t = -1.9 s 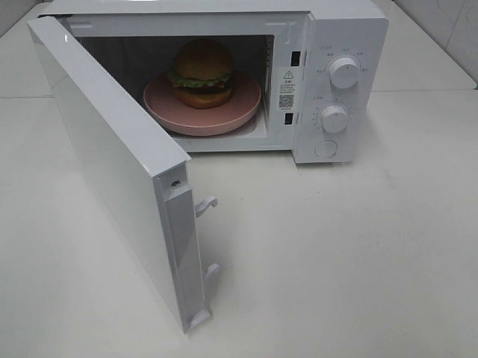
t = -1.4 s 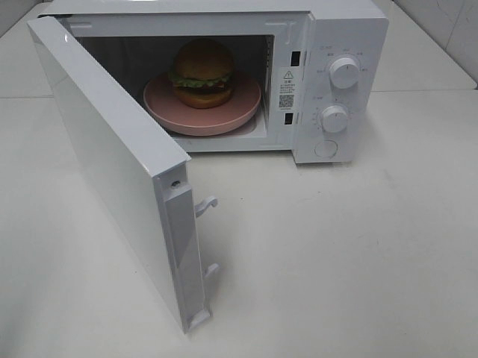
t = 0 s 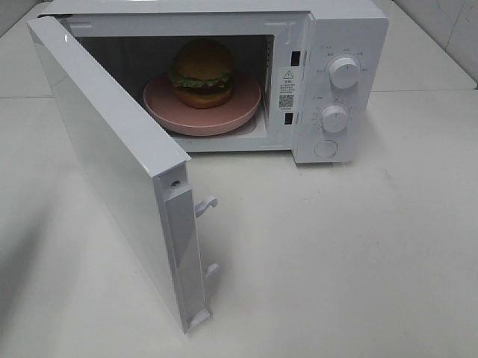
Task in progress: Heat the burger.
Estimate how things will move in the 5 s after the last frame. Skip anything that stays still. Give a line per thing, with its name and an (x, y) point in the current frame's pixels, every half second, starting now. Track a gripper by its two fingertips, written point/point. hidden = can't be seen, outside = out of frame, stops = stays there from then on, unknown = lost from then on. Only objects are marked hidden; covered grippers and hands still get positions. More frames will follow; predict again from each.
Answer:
white microwave door: (116, 160) (116, 160) (121, 157) (140, 144) (156, 124) (173, 104) (179, 95) stops
left gripper: outside outside (50, 105)/(53, 113) (94, 106)/(98, 114) (146, 93)/(150, 101) (199, 81)/(202, 87) (237, 75)/(241, 80) (267, 72)/(271, 78) (275, 79)/(280, 84) (274, 95)/(279, 100) (238, 125)/(246, 132)

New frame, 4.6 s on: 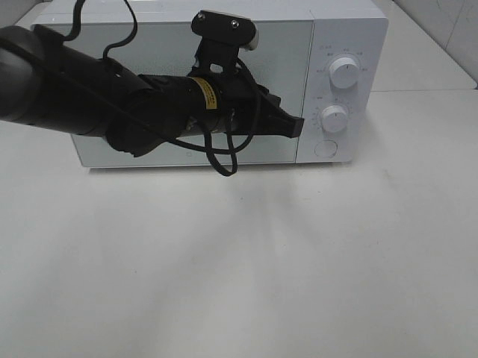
left gripper: (273, 98)/(279, 103) (229, 132)/(238, 139) (170, 135)/(181, 142) outside outside outside outside outside outside outside outside

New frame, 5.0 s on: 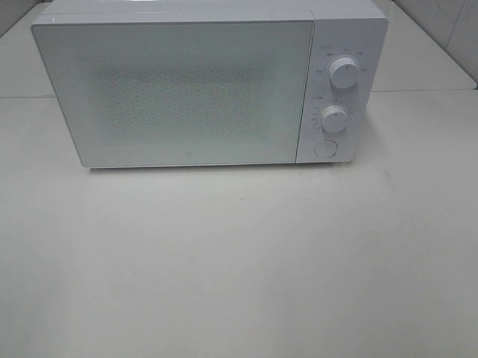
right gripper: outside outside outside outside (424, 61)/(463, 43) (425, 70)/(464, 68) (396, 95)/(437, 100) (355, 121)/(397, 128) (330, 117)/(370, 121) (313, 115)/(352, 118) (312, 113)/(350, 116)

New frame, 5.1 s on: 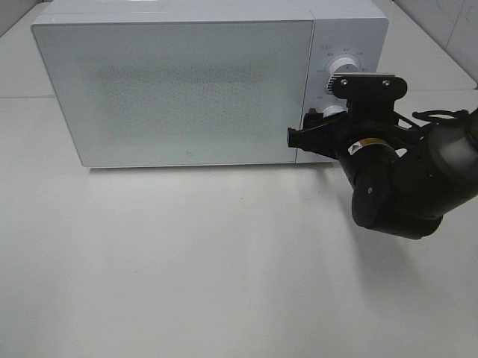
right gripper: (311, 113)/(350, 116) (305, 122)/(344, 123) (312, 116)/(347, 119) (320, 115)/(347, 120) (326, 111)/(341, 125) (331, 107)/(336, 130) (332, 103)/(331, 135) (327, 97)/(326, 141) (334, 95)/(323, 133) (345, 94)/(321, 123) (346, 113)/(339, 118)

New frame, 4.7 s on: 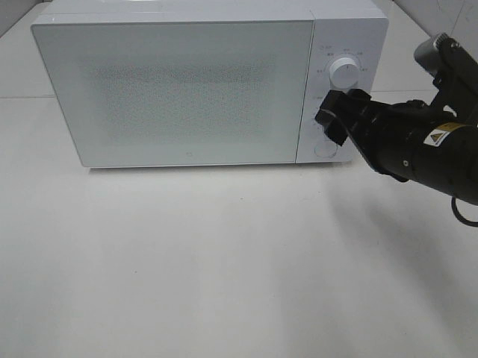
right gripper: (348, 93)/(320, 119) (344, 127)/(352, 118) (366, 160)/(403, 128) (441, 177)/(477, 163) outside outside outside outside outside outside outside

